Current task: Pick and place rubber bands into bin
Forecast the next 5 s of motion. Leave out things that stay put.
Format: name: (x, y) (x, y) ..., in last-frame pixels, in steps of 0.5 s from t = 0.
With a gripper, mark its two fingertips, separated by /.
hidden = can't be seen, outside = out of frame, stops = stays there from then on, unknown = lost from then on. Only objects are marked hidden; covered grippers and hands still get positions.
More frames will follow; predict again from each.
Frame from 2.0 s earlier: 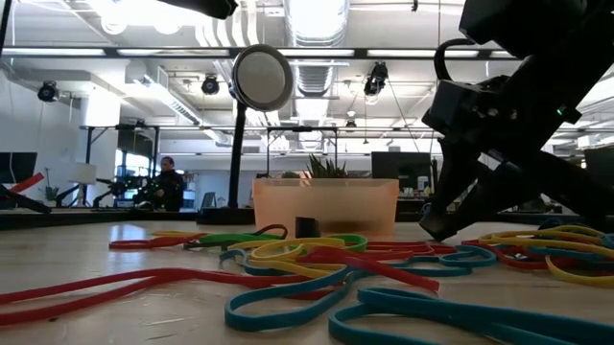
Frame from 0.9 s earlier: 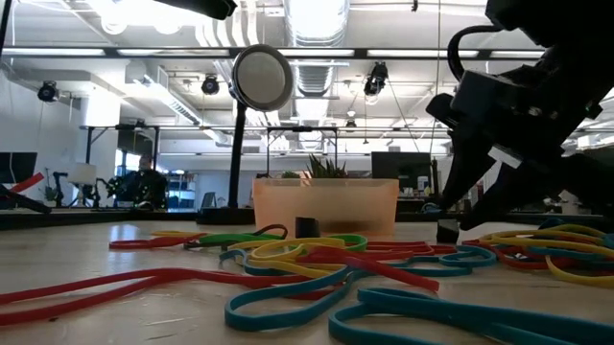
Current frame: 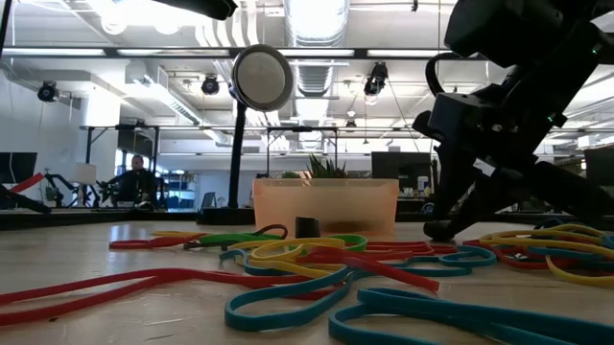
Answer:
wide black rubber band: (439, 230) (436, 228) (394, 131) (355, 136) (349, 161) hidden hidden hidden hidden hidden hidden
robot's left gripper: (233, 11)/(228, 11) (233, 11)/(228, 11) (233, 12)/(228, 11) (233, 14)/(227, 14) (232, 16)/(226, 16) (182, 94)/(175, 96) (163, 127)/(154, 129) (154, 212)/(148, 216) (166, 238)/(160, 242) (164, 247)/(161, 249) (165, 239)/(165, 239)
robot's right gripper: (449, 232)/(437, 221) (442, 221)/(442, 221) (391, 124)/(391, 123) (351, 140)/(351, 140) (349, 155)/(349, 152) (378, 120)/(374, 117) (440, 75)/(430, 77) (460, 73)/(451, 74) (465, 84)/(457, 85) stops

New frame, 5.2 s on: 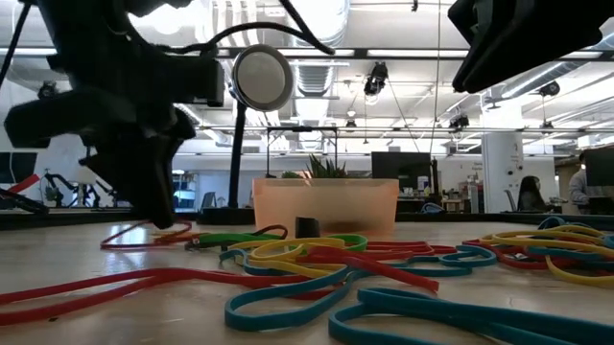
thin red rubber band: (150, 236) (198, 165) (246, 95) (301, 105) (317, 142) (311, 168) (303, 178) hidden hidden hidden hidden
robot's left gripper: (167, 220)/(167, 220) (202, 161)/(202, 161) (265, 55)/(265, 55) (297, 39)/(297, 39) (307, 92)/(307, 92) (306, 135)/(306, 135) (307, 147)/(307, 147) (313, 149)/(313, 151) (302, 133)/(301, 136) (246, 70)/(241, 69) (212, 94)/(206, 94)
robot's right gripper: (466, 90)/(458, 90) (465, 97)/(458, 97) (461, 96)/(455, 96) (461, 97)/(455, 96) (461, 97)/(455, 96) (461, 97)/(455, 96) (460, 96)/(454, 95) (462, 99)/(455, 98) (495, 136)/(489, 135) (572, 171)/(560, 170) (595, 212)/(582, 210)

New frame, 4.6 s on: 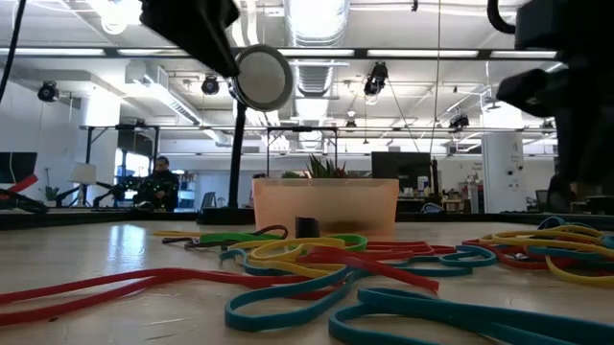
small blue rubber band: (561, 226) (561, 226) (561, 226) (561, 226) (538, 202) (453, 125) (408, 129) (363, 133) hidden hidden hidden
robot's left gripper: (233, 74)/(227, 73) (208, 101)/(201, 102) (207, 104)/(200, 105) (208, 103)/(201, 105) (207, 105)/(200, 106) (210, 103)/(204, 105) (213, 101)/(207, 102) (213, 101)/(207, 102) (214, 100)/(208, 102) (221, 96)/(215, 96) (262, 87)/(256, 87)
robot's right gripper: (585, 185)/(573, 184) (591, 210)/(577, 208) (586, 226)/(574, 224) (593, 243)/(582, 241) (551, 205)/(551, 205) (444, 91)/(444, 91) (371, 109)/(371, 109) (354, 134)/(354, 134) (351, 136)/(351, 136) (349, 138)/(350, 137) (390, 151)/(386, 150)

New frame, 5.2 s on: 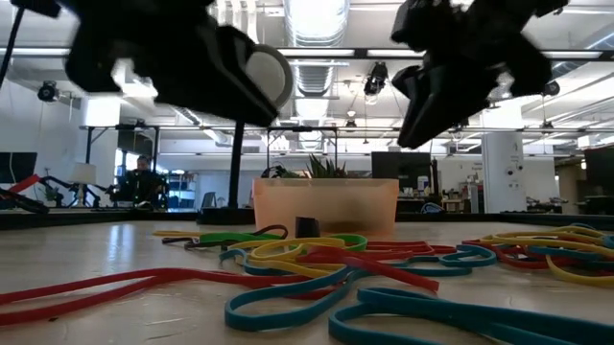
wide black rubber band: (307, 229) (307, 229) (307, 229) (308, 230) (308, 230) (305, 225) (302, 219) (313, 146) (310, 154) hidden hidden
robot's left gripper: (278, 124)/(272, 127) (314, 187)/(311, 193) (313, 205)/(310, 211) (307, 216)/(304, 220) (306, 217)/(302, 221) (296, 225)/(294, 227) (303, 209)/(303, 209) (316, 143)/(316, 143) (315, 150)/(315, 150) (314, 151)/(315, 154) (281, 136)/(281, 138)
robot's right gripper: (410, 146)/(404, 145) (477, 112)/(467, 114) (493, 84)/(483, 85) (489, 84)/(479, 85) (489, 86)/(480, 87) (484, 86)/(475, 87) (485, 88)/(476, 88) (483, 98)/(475, 98) (481, 102)/(473, 102) (481, 103)/(474, 103) (488, 121)/(481, 121)

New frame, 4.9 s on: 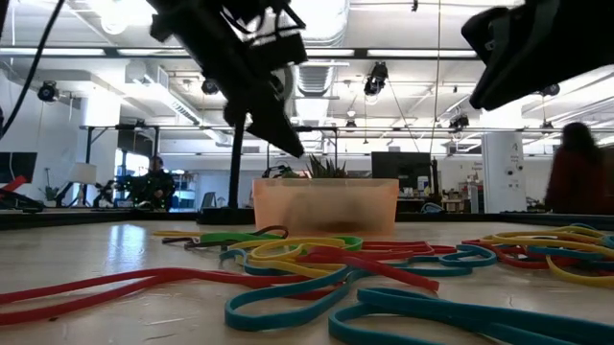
long yellow rubber band: (558, 249) (558, 249) (558, 249) (559, 250) (560, 252) (552, 243) (536, 225) (534, 234) stops
robot's left gripper: (295, 147)/(295, 150) (237, 57)/(234, 53) (216, 71)/(211, 69) (216, 76)/(211, 74) (216, 76)/(212, 74) (214, 82)/(209, 80) (217, 80)/(213, 78) stops
robot's right gripper: (483, 109)/(476, 109) (546, 149)/(534, 150) (561, 200)/(547, 200) (540, 233)/(528, 230) (543, 249)/(531, 246) (538, 229)/(538, 229) (518, 186)/(518, 186) (541, 209)/(536, 207) (543, 214)/(524, 207) (541, 225)/(523, 220) (536, 242)/(525, 238)

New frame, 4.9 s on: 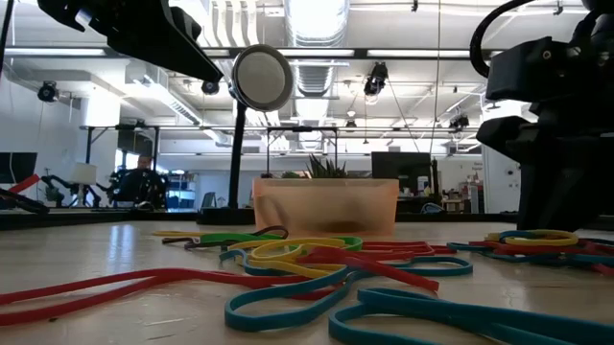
long yellow rubber band: (534, 237) (534, 237) (534, 237) (534, 237) (534, 237) (526, 216) (485, 156) (428, 21) (370, 83) (336, 144) hidden
long blue rubber band: (537, 250) (537, 250) (537, 250) (537, 250) (537, 250) (538, 247) (537, 227) (538, 249) stops
robot's right gripper: (539, 243)/(526, 238) (529, 240)/(525, 238) (524, 239)/(518, 237) (528, 241)/(524, 239) (526, 239)/(526, 239) (504, 183)/(504, 183) (468, 71)/(468, 71) outside (366, 48)/(366, 48) (322, 139)/(322, 139) (324, 160)/(324, 159)

